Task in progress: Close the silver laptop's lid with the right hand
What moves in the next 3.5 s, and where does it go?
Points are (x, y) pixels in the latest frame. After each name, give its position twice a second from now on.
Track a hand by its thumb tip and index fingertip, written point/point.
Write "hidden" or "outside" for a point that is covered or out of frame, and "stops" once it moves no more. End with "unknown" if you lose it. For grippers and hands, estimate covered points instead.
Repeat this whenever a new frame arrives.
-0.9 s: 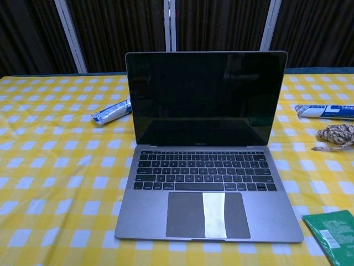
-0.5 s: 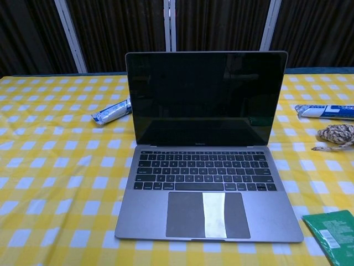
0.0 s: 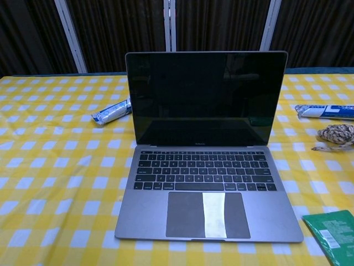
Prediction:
silver laptop: (208, 149) (208, 149) (208, 149) (208, 150) (208, 161) (208, 186) (208, 195) (207, 196)
right robot hand: outside (301, 2)/(253, 7) (270, 26)/(230, 33) (254, 42)/(217, 51) (249, 59)/(205, 73) (252, 104)/(201, 122) (266, 165)/(219, 181) (275, 192)/(232, 203)

